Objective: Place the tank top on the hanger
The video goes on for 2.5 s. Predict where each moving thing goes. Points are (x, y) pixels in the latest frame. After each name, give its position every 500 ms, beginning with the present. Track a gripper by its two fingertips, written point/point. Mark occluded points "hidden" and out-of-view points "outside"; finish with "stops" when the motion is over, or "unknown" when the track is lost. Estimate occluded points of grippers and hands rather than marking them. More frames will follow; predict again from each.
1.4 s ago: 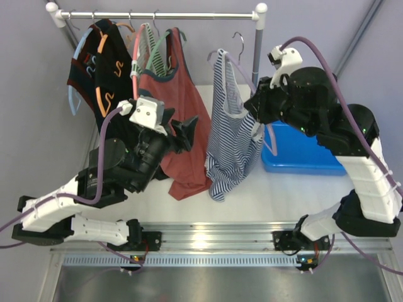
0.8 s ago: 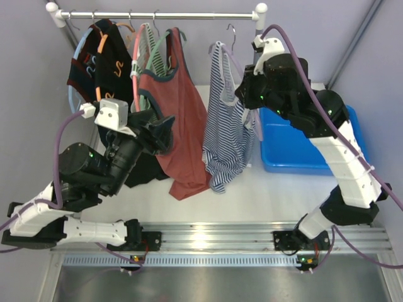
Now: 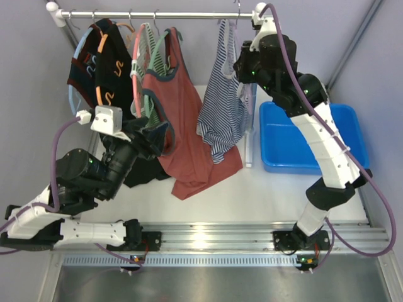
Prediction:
robot's left gripper: (149, 117)/(167, 122) (158, 125)/(176, 130) (181, 143)/(198, 150) (187, 149)/(204, 157) (188, 158)/(204, 165) (187, 165)/(202, 171)
robot's right gripper: (236, 65)/(238, 65) (232, 68)/(234, 68) (230, 69)/(233, 69) (231, 68)/(248, 67) (264, 122)/(284, 121) (268, 162)/(287, 164)

